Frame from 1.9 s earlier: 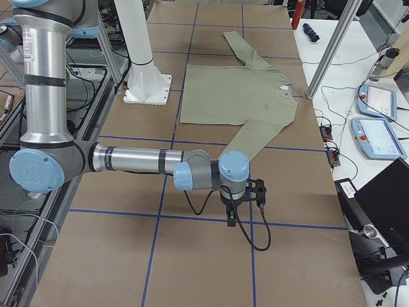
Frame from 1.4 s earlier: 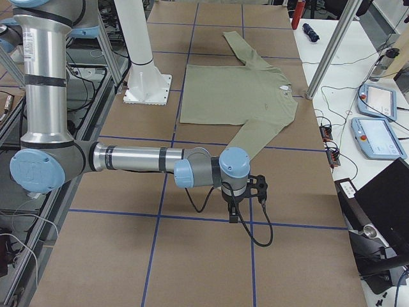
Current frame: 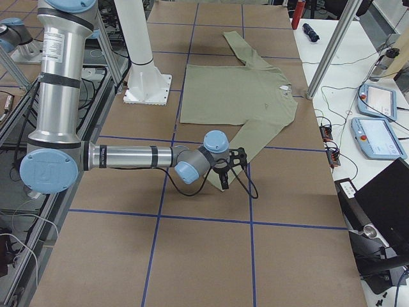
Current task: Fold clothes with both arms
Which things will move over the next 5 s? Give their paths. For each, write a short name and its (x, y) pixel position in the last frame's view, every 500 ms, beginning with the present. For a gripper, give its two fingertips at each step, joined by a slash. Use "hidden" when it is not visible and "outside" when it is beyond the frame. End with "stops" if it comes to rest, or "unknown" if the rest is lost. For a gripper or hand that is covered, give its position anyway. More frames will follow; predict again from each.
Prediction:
olive green long-sleeved shirt: (242, 98) (242, 98) (242, 98) (242, 98) (242, 98) (241, 98) (240, 97) (240, 95) (238, 93) stops
robot's right gripper: (222, 168)/(225, 185) (218, 172)/(221, 188) (216, 174)/(219, 191) (214, 177)/(216, 189) (214, 181)/(214, 182) (220, 169)/(220, 170) (245, 133)/(245, 134) (260, 93)/(261, 93) (268, 54)/(268, 54) (253, 46)/(254, 46) (251, 52)/(251, 52)

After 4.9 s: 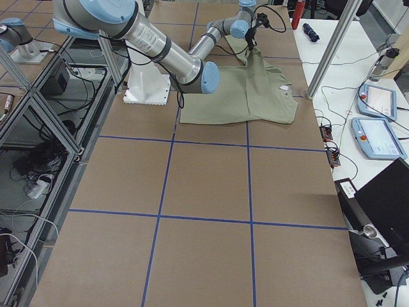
robot's left gripper: outside outside outside (243, 7)/(241, 12) (234, 19)/(234, 24) (229, 25)/(231, 30) (229, 27)/(231, 33) (228, 29)/(230, 34) (228, 30)/(230, 35) (229, 32)/(230, 34) (230, 33)/(230, 33)
robot's right gripper: (250, 51)/(251, 51) (245, 45)/(247, 49) (242, 42)/(246, 52) (250, 53)/(252, 63) (256, 78)/(259, 88) (250, 101)/(255, 113) (241, 113)/(247, 126) stops

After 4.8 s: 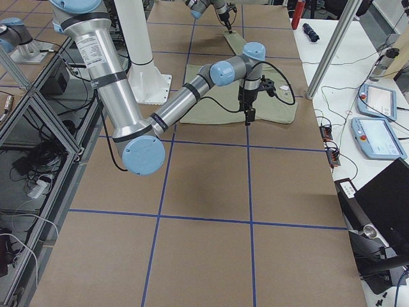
robot's left gripper: (230, 33)/(230, 33) (231, 34)/(231, 34) (246, 39)/(246, 40) (268, 39)/(268, 40) (268, 54)/(268, 54) (252, 71)/(253, 71) (245, 82)/(245, 82) (236, 91)/(240, 93) (235, 84)/(240, 88) (226, 61)/(227, 66) (220, 48)/(220, 54)
robot's right gripper: (241, 112)/(247, 125) (240, 114)/(245, 127) (229, 123)/(233, 137) (225, 130)/(228, 146) (224, 133)/(227, 149) (225, 135)/(228, 151) (226, 135)/(229, 150) (227, 133)/(230, 149) (229, 130)/(231, 146) (225, 121)/(225, 136) (207, 109)/(205, 123)

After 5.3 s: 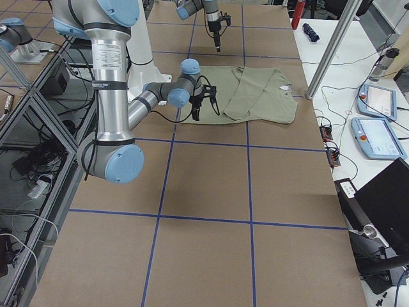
robot's left gripper: (218, 46)/(218, 51) (217, 45)/(217, 51) (217, 46)/(216, 51) (217, 46)/(216, 51) (216, 46)/(216, 51) (216, 46)/(216, 51) (216, 46)/(216, 51) (216, 46)/(216, 51) (210, 50)/(211, 55) (190, 61)/(192, 67) (189, 64)/(191, 70)
robot's right gripper: (195, 107)/(193, 120) (190, 110)/(188, 122) (185, 111)/(184, 123) (185, 113)/(184, 125) (185, 114)/(183, 126) (184, 117)/(183, 126) (184, 119)/(183, 125) (185, 119)/(185, 119) (187, 115)/(187, 116) (190, 113)/(190, 113) (191, 112)/(191, 112)

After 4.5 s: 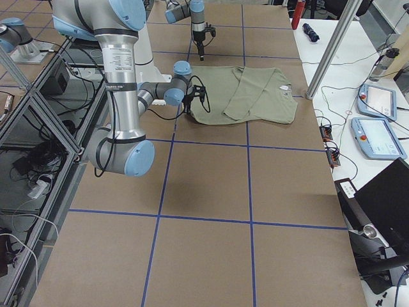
olive green long-sleeved shirt: (239, 95) (239, 95) (240, 95) (240, 95) (240, 94) (240, 94) (227, 93) (215, 93) (221, 93) (226, 93) (230, 93)
robot's left gripper: (189, 61)/(191, 67) (189, 64)/(191, 70) (189, 64)/(191, 70) (189, 66)/(190, 70) (190, 68)/(190, 68) (189, 62)/(189, 62) (180, 54)/(180, 55) (164, 44)/(164, 44) (178, 41)/(178, 41) (201, 41)/(201, 41) (222, 46)/(222, 46)
robot's right gripper: (190, 113)/(190, 113) (191, 112)/(191, 112) (192, 112)/(192, 112) (192, 111)/(192, 111) (193, 110)/(193, 111) (191, 108)/(191, 108) (173, 103)/(173, 103) (160, 97)/(160, 98) (187, 94)/(187, 95) (219, 92)/(219, 92) (239, 94)/(239, 94)

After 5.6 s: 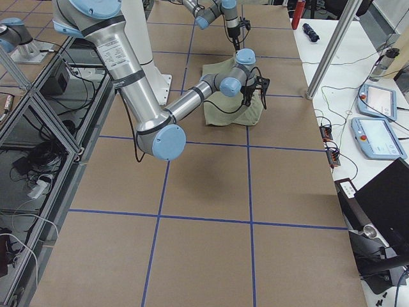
robot's left gripper: (238, 55)/(239, 55) (242, 58)/(242, 58) (245, 61)/(245, 61) (247, 61)/(247, 61) (249, 59)/(249, 59) (249, 59)/(250, 59) (248, 57)/(251, 61) (248, 56)/(251, 61) (246, 54)/(249, 58) stops
robot's right gripper: (249, 107)/(249, 107) (254, 108)/(254, 109) (258, 111)/(258, 111) (260, 113)/(260, 113) (262, 113)/(262, 114) (263, 114)/(263, 114) (263, 112)/(263, 115) (263, 108)/(259, 118) (237, 109)/(232, 122) (219, 117)/(215, 130) (215, 120)/(213, 127)

